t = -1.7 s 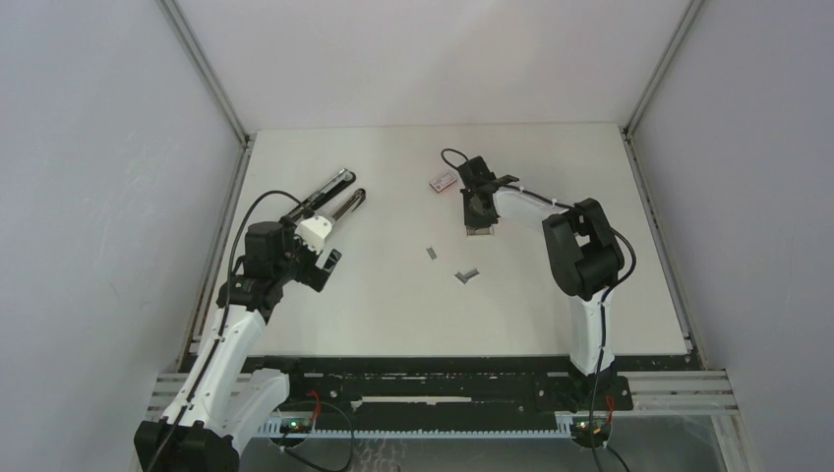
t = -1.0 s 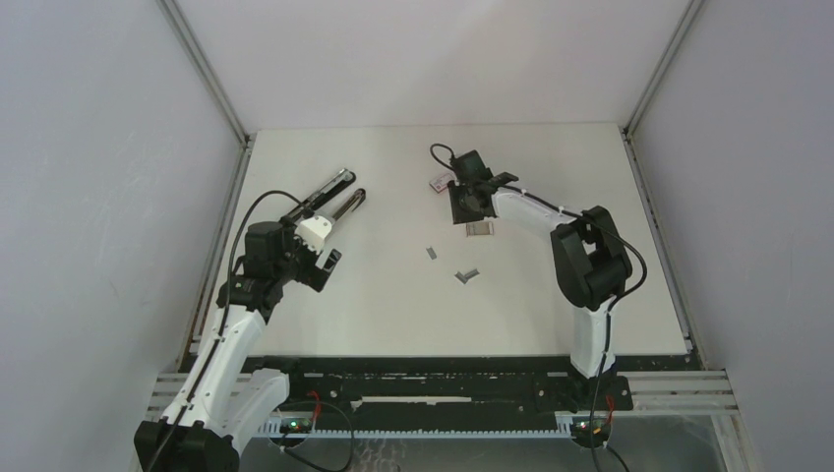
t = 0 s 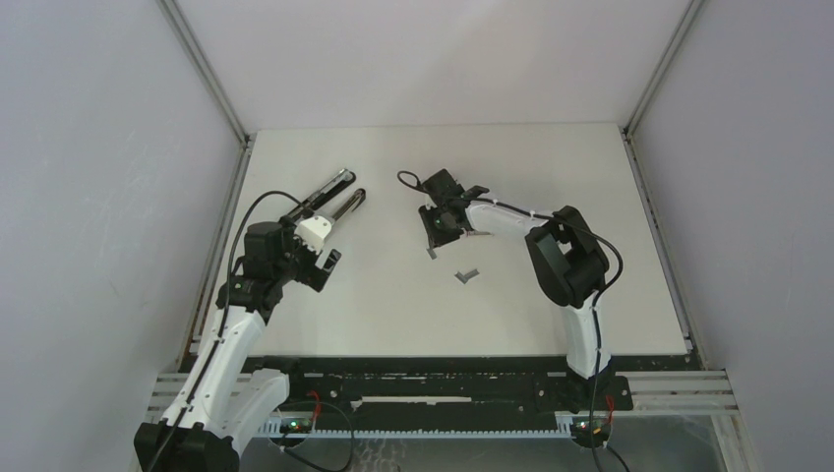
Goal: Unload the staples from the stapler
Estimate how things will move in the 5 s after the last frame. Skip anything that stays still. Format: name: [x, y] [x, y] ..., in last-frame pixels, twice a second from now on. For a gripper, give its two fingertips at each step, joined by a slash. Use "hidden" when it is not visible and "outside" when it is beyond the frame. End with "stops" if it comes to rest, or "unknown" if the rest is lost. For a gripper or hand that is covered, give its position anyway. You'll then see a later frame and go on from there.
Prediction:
silver staple strip: [431, 253] [431, 253] [432, 253] [433, 251] [438, 243] [465, 229] [476, 226] stops
robot's right gripper: [431, 247]/[437, 245] [431, 251]/[435, 249] [432, 250]/[434, 249] [433, 249]/[433, 249] [437, 244]/[437, 244] [469, 217]/[469, 217] [482, 224]/[482, 224] stops

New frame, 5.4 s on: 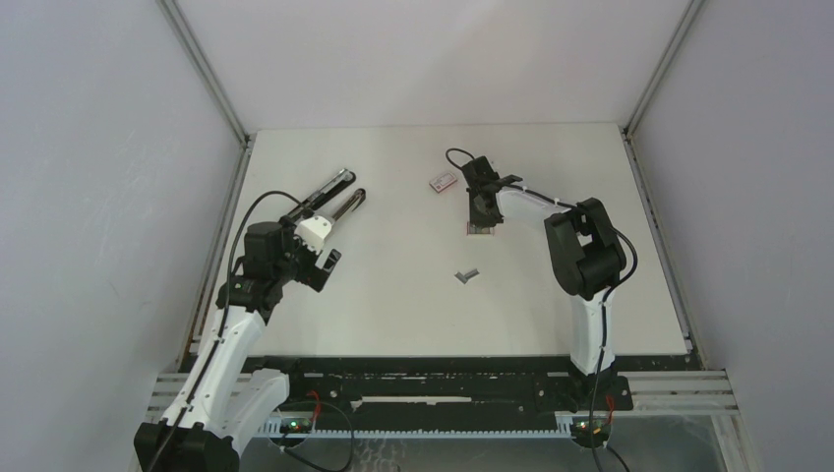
robot's right gripper: [482, 226]/[482, 226] [479, 224]/[480, 224] [476, 221]/[479, 221] [459, 225]/[471, 220] [472, 241]/[478, 232] [468, 266]/[470, 256] [470, 267]/[471, 257] [470, 270]/[470, 260] stops

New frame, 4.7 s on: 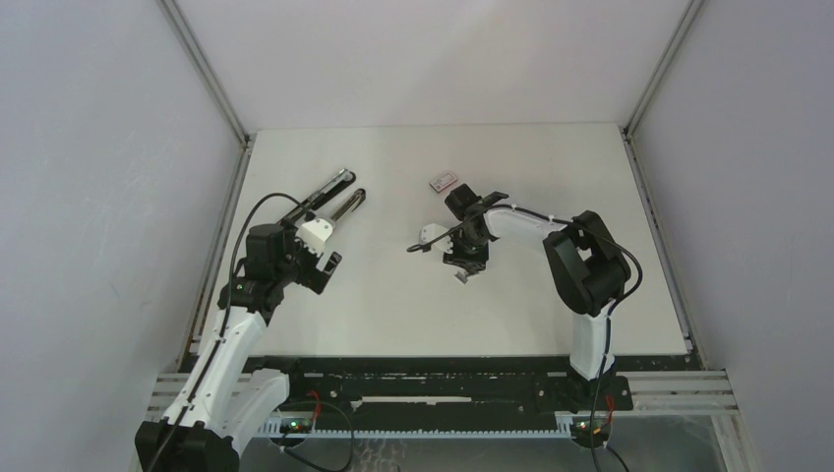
silver staple strip: [472, 274] [470, 271] [470, 270] [470, 270] [469, 267] [465, 261] [459, 253] [452, 254] stops
robot's right gripper: [470, 272]/[470, 265] [470, 270]/[470, 269] [470, 269]/[470, 269] [470, 269]/[470, 269] [471, 267]/[471, 267] [469, 259]/[469, 259] [460, 246]/[460, 246] [454, 254]/[454, 254] [457, 247]/[457, 247] [452, 261]/[452, 261] [454, 259]/[455, 258]

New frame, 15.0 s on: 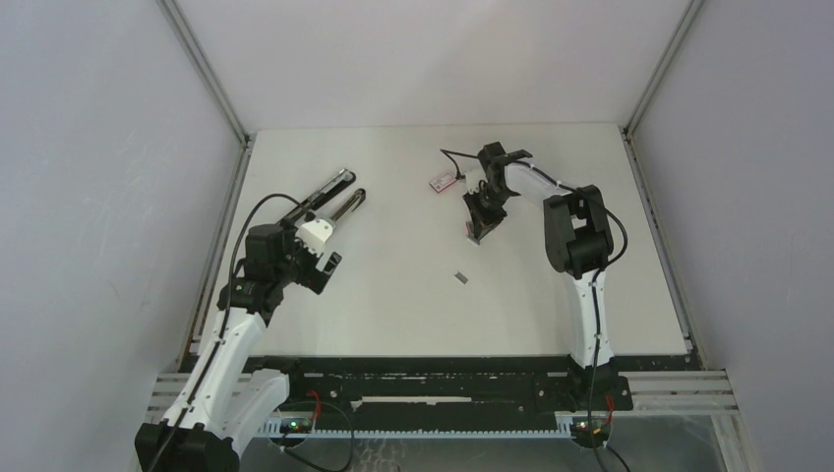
robot's right gripper: [477, 239]/[477, 239] [476, 242]/[476, 242] [480, 246]/[480, 246] [483, 247]/[484, 247] [485, 247]/[488, 247] [506, 242]/[512, 240] [480, 242]/[490, 237] [475, 248]/[484, 243] [477, 250]/[483, 247] stops

